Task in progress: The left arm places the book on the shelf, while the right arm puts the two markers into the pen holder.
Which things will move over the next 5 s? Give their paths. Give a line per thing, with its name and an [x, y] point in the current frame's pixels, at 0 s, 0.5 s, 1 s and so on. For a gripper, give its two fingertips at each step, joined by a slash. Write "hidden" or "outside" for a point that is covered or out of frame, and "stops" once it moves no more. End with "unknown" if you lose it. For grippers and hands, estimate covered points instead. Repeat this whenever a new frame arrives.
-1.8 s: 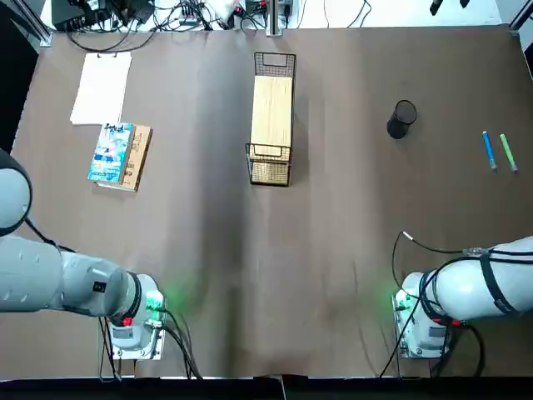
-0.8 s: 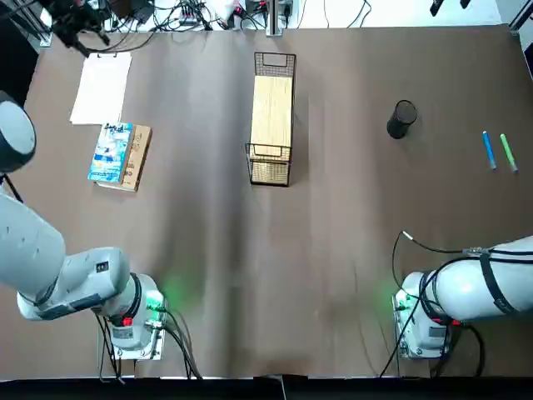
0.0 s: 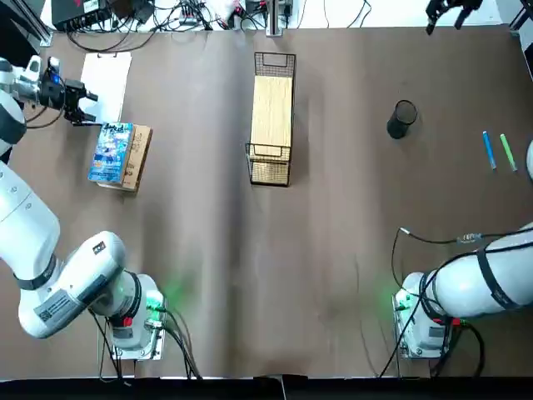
blue illustrated book: [111, 153] [111, 153] [111, 153] [112, 153] [113, 154] [113, 154] [108, 153] [103, 135] [118, 107] [172, 83] [224, 77]
blue marker: [489, 150] [489, 150] [489, 150] [489, 150] [489, 150] [489, 150] [489, 150] [489, 150] [488, 141] [484, 114] [475, 94]
left gripper: [97, 98]/[95, 119] [98, 114]/[96, 132] [102, 124]/[99, 142] [105, 131]/[102, 144] [107, 134]/[105, 143] [108, 138]/[106, 143] [103, 136]/[101, 142] [95, 117]/[93, 124] [106, 87]/[104, 95] [160, 64]/[158, 72] [214, 60]/[211, 67]
right gripper: [429, 33]/[457, 28] [463, 43]/[491, 44] [478, 76]/[502, 78] [483, 102]/[501, 105] [486, 120]/[499, 122] [484, 132]/[496, 134] [482, 139]/[493, 140] [484, 142]/[491, 141] [481, 133]/[487, 131] [475, 107]/[479, 105] [466, 88]/[470, 87]

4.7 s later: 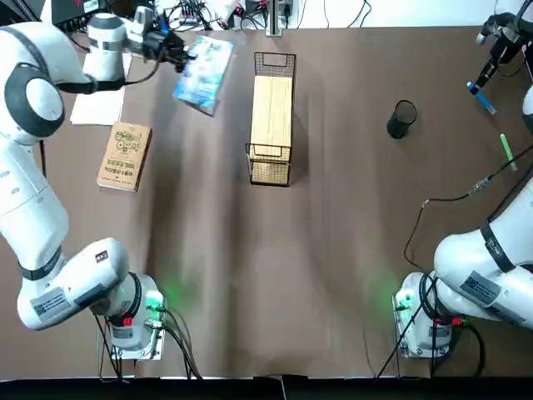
blue illustrated book: [203, 74] [241, 80] [256, 90] [264, 98] [269, 103] [271, 104] [268, 107] stops
blue marker: [481, 97] [470, 91] [446, 85] [429, 79] [415, 89] [406, 102] [398, 114] [405, 112] [401, 117] stops
left gripper: [193, 57]/[191, 64] [231, 62]/[230, 70] [245, 70]/[244, 77] [251, 78]/[250, 85] [256, 83]/[254, 90] [259, 84]/[257, 91] [260, 76]/[255, 98] [258, 76]/[253, 99] [262, 81]/[253, 102] [250, 82]/[241, 100] [220, 73]/[208, 87]
right gripper: [471, 92]/[476, 91] [461, 85]/[465, 83] [438, 77]/[442, 75] [426, 70]/[429, 67] [416, 79]/[417, 75] [408, 92]/[408, 85] [411, 97]/[405, 86] [425, 86]/[417, 77] [463, 84]/[459, 76] [496, 94]/[493, 90] [506, 107]/[511, 104]

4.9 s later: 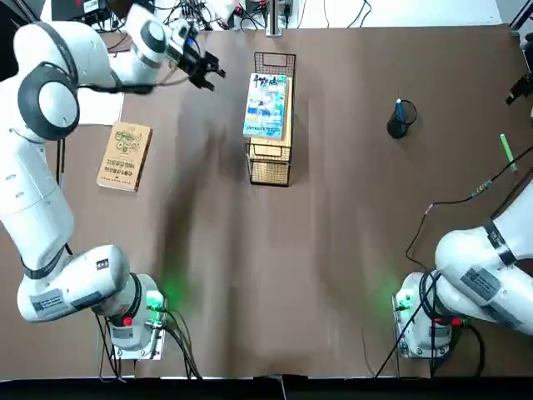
green marker: [509, 152] [509, 152] [509, 152] [509, 152] [506, 135] [497, 112] [471, 96] [442, 85] [420, 82] [410, 89] [404, 109]
left gripper: [225, 74]/[213, 88] [191, 69]/[176, 76] [158, 46]/[134, 50] [124, 22]/[93, 23] [129, 21]/[99, 20] [135, 20]/[106, 19] [137, 18]/[108, 18] stops
right gripper: [507, 103]/[511, 101] [499, 128]/[517, 125] [501, 137]/[514, 135] [503, 146]/[510, 144] [499, 130]/[505, 128] [490, 108]/[494, 105] [466, 93]/[470, 89] [439, 80]/[442, 76] [421, 77]/[421, 72] [411, 85]/[412, 80] [412, 93]/[409, 86]

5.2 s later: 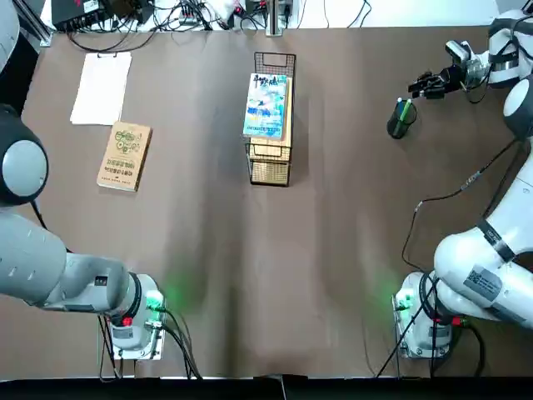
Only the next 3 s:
right gripper: [412, 97]/[408, 88] [426, 94]/[417, 84] [433, 67]/[430, 61] [435, 49]/[426, 45] [446, 29]/[427, 25] [458, 17]/[433, 17] [459, 28]/[431, 31]

